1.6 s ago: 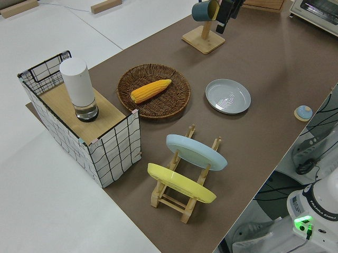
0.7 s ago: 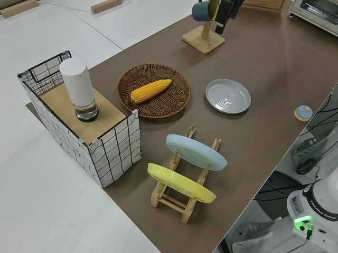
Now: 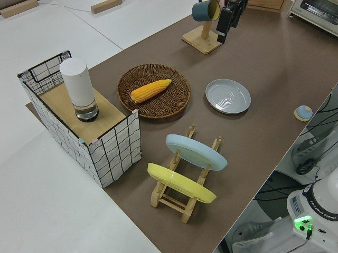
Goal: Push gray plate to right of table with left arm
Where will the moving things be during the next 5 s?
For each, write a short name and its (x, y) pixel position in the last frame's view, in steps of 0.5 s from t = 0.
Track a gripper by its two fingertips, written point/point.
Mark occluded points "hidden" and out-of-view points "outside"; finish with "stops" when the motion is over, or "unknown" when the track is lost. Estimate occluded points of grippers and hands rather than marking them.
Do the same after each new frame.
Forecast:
robot gripper: (220, 42)/(233, 27) (218, 61)/(230, 46) (216, 80)/(226, 64) (214, 94)/(225, 78) (213, 107)/(223, 92) (213, 112)/(223, 98) (215, 113)/(222, 102) (217, 113)/(221, 106) (218, 112)/(220, 108) (219, 111)/(220, 109) (222, 108)/(224, 106)

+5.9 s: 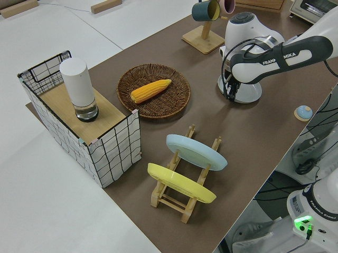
gray plate: (240, 87) (247, 81) (254, 76) (259, 71) (264, 67) (268, 63) (273, 61) stops
robot gripper: (231, 101)/(232, 99) (240, 95)/(241, 93) (248, 89)/(249, 87) (255, 84)/(256, 82) (260, 80)/(261, 78) (266, 77)/(267, 75) (270, 74)/(271, 72) (271, 76)/(274, 70) (271, 77)/(277, 68) (262, 76)/(270, 65) (252, 75)/(261, 63)

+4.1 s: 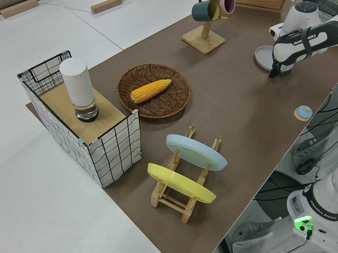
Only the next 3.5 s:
robot gripper: (271, 77)/(277, 67) (261, 76)/(269, 65) (251, 75)/(260, 63) (240, 67)/(250, 54) (230, 59)/(241, 45) (222, 49)/(234, 35) (225, 34)/(237, 20) (226, 31)/(239, 17)

